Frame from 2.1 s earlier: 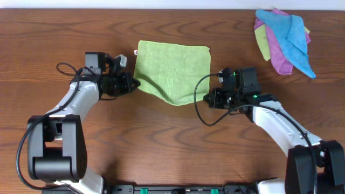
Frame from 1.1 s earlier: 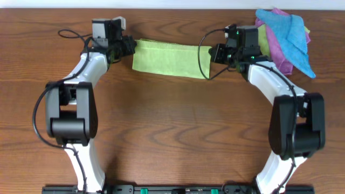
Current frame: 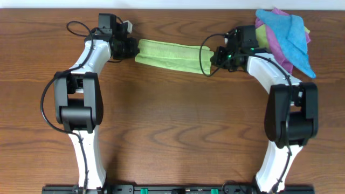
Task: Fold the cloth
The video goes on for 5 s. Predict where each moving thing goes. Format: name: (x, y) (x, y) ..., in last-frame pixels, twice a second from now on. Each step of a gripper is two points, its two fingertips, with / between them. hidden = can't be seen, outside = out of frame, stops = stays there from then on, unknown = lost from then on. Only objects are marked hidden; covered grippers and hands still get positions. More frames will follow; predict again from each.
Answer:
robot's left gripper: (139, 50)/(139, 50) (134, 51)/(134, 51) (134, 51)/(134, 51) (137, 41)/(137, 41) (147, 45)/(147, 45) (147, 53)/(147, 53) (144, 58)/(144, 58) (140, 61)/(141, 61) stops
robot's right gripper: (212, 60)/(212, 60) (213, 65)/(213, 65) (201, 61)/(216, 66) (212, 59)/(230, 64) (228, 59)/(249, 65) (230, 60)/(251, 66) (230, 61)/(251, 66) (219, 55)/(239, 61) (204, 59)/(218, 65) (192, 57)/(203, 62) (196, 61)/(198, 62)

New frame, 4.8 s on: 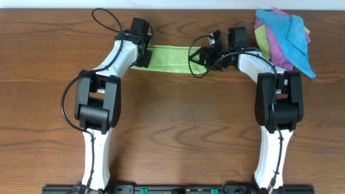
green cloth: (170, 59) (169, 58) (169, 56) (164, 56) (160, 56) (157, 55) (155, 55) (152, 54) stops
robot's left gripper: (140, 60)/(141, 60) (140, 60)/(141, 60) (140, 60)/(141, 60) (141, 60)/(141, 60) (141, 59)/(142, 59) (143, 56)/(143, 56) (110, 32)/(111, 32) (84, 40)/(85, 40) stops
robot's right gripper: (190, 59)/(199, 63) (197, 60)/(197, 60) (196, 50)/(196, 50) (188, 46)/(188, 46) (176, 47)/(176, 47) (177, 45)/(177, 45) (167, 45)/(167, 45) (156, 45)/(156, 45) (154, 52)/(154, 52) (149, 53)/(149, 53) (146, 56)/(147, 55)

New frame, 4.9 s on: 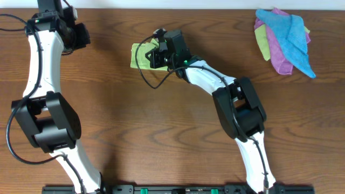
robot's left gripper: (86, 40)/(86, 40) (86, 39)/(86, 39) (92, 50)/(101, 48) (114, 47)/(126, 47) (115, 47)/(126, 47) (112, 44)/(124, 43) (128, 56)/(139, 54) (131, 57)/(141, 55) (124, 58)/(135, 55) (127, 56)/(136, 52) (127, 57)/(138, 52)
robot's right gripper: (146, 55)/(146, 55) (133, 51)/(145, 50) (152, 38)/(166, 42) (198, 43)/(218, 42) (238, 64)/(265, 59) (251, 120)/(285, 121) (249, 127)/(280, 130) stops

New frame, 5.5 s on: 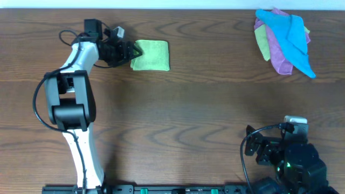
green cloth: (150, 56) (155, 56) (152, 50) (126, 31) (105, 27) (93, 24) (94, 31) (88, 28) (86, 27) stops
robot's left gripper: (132, 58)/(144, 54) (147, 59)/(149, 59) (146, 53)/(146, 53) (120, 26)/(120, 26) (97, 27)/(98, 27) (87, 24)/(88, 24) (88, 34)/(89, 34) (79, 30)/(81, 30) (63, 28)/(85, 28) (51, 23)/(75, 20) outside
robot's right gripper: (249, 127)/(280, 130) (249, 127)/(280, 130) (249, 127)/(280, 131) (244, 125)/(276, 128) (243, 123)/(275, 127) (243, 122)/(274, 125) (243, 121)/(274, 125) (243, 121)/(274, 126) (242, 121)/(273, 126) stops

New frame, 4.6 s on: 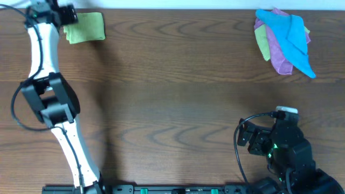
robot's left gripper: (47, 13)/(71, 8) outside (85, 15)/(90, 6) (84, 21)/(90, 12) (82, 18)/(88, 9) (88, 11)/(91, 5) (87, 14)/(95, 7) (89, 28)/(106, 27) (80, 68)/(107, 75) (74, 113)/(111, 118) (81, 118)/(116, 122)
robot's right gripper: (241, 121)/(272, 126) (240, 121)/(271, 125) (240, 121)/(271, 125) (240, 121)/(271, 125) (240, 121)/(270, 124) (239, 121)/(269, 124) (238, 120)/(269, 123) (243, 126)/(275, 129) (250, 136)/(281, 137) stops

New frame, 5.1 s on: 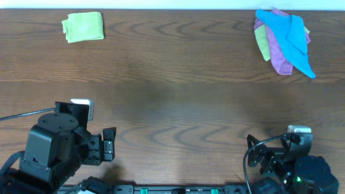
robot's left gripper: (81, 120)/(115, 124) (55, 98)/(95, 102) (74, 103)/(108, 109) (77, 111)/(107, 111) (77, 117)/(104, 112) stops
robot's right gripper: (249, 137)/(280, 138) (249, 137)/(280, 138) (250, 137)/(281, 138) (250, 137)/(281, 138) (250, 137)/(281, 138) (250, 137)/(281, 138) (250, 137)/(281, 138) (262, 122)/(297, 124) (246, 128)/(275, 126) stops

